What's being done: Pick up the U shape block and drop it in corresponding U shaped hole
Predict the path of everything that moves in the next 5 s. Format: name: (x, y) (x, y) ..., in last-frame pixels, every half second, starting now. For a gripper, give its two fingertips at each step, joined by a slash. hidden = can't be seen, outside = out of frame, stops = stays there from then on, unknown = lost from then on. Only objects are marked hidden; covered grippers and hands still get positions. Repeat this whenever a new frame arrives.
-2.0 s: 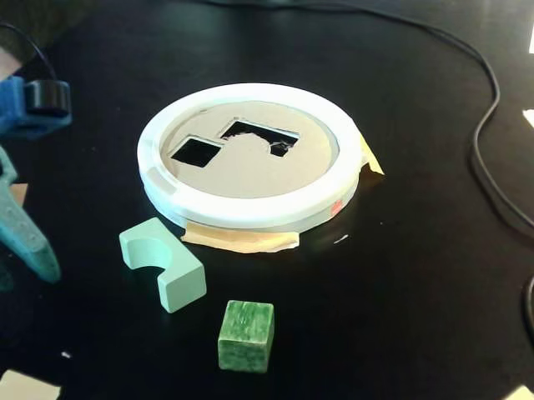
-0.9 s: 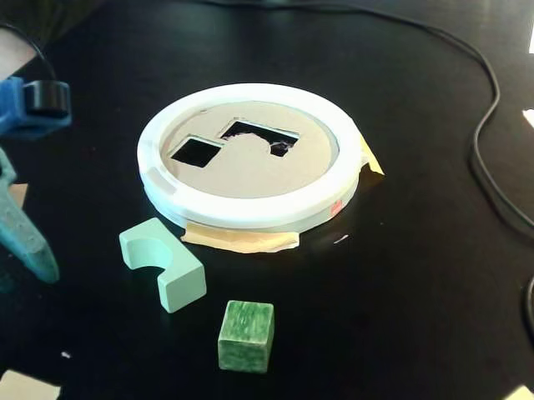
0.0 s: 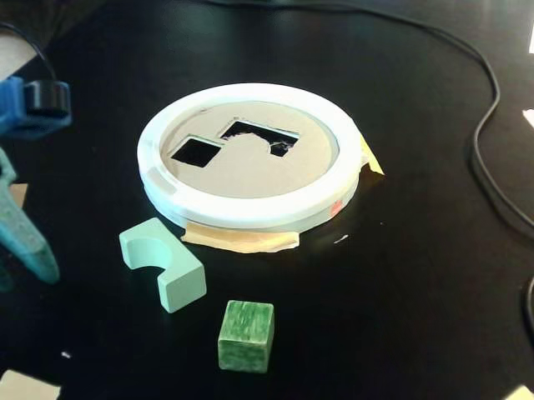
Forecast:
mint green U-shaped block: (164, 264) (164, 264) (164, 264) (164, 264) (164, 264) (163, 263) (163, 262) (161, 262) (163, 255) (172, 210) (186, 118)
gripper: (30, 300)/outside (69, 280)/(39, 289) (123, 186)/(109, 183) (163, 177)/(161, 151) (154, 197)/(165, 164) (133, 220)/(149, 188) (136, 249)/(158, 217) (133, 256)/(140, 246) (134, 254)/(134, 254) (155, 228)/(155, 228) (163, 121)/(163, 121)

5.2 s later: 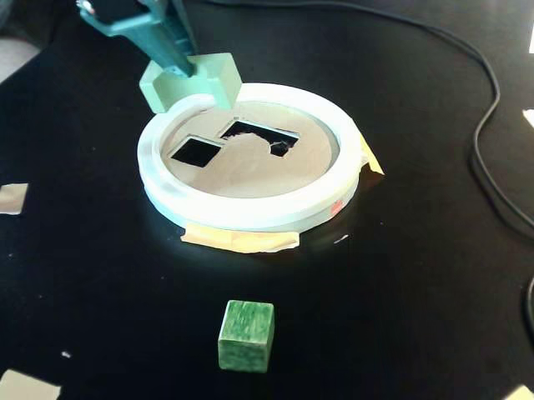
mint green U-shaped block: (191, 81) (218, 97) (239, 113) (246, 122) (249, 122) (254, 120) (254, 125) (254, 128) (256, 133) (255, 131) (251, 121)
gripper: (167, 94)/(167, 94) (202, 98)/(202, 98) (220, 114)/(220, 114) (224, 126)/(224, 126) (237, 126)/(237, 121) (257, 122)/(253, 106) (260, 145)/(257, 128) (263, 147)/(261, 130) (265, 163)/(263, 145) (262, 161)/(264, 143) (250, 143)/(253, 128)

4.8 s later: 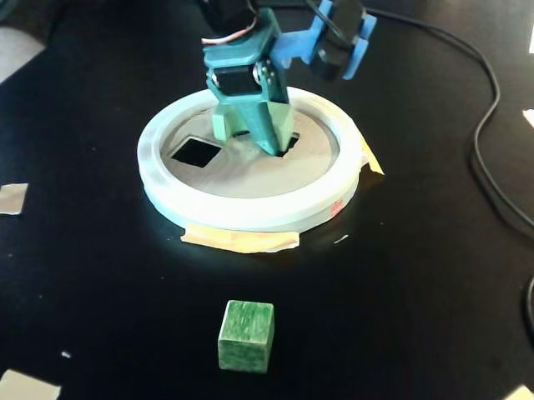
gripper: (254, 148)/(257, 132) (250, 142)/(253, 120) (257, 151)/(257, 113) (262, 156)/(262, 117) (254, 101)/(246, 63) (152, 58)/(100, 38) (208, 98)/(153, 84) (210, 108)/(155, 93) (227, 114)/(171, 102) (234, 112)/(179, 102) (238, 128)/(184, 119)

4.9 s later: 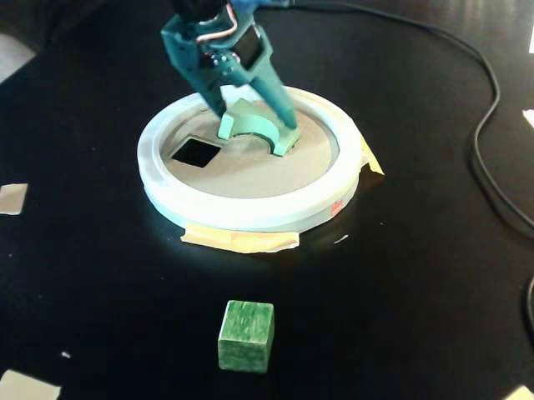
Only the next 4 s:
gripper: (223, 135)/(169, 123) (255, 134)/(202, 126) (249, 121)/(196, 114) (214, 67)/(160, 63) (224, 125)/(170, 115) (245, 142)/(191, 137) (201, 122)/(142, 111) (128, 137)/(61, 123) (86, 217)/(37, 223)

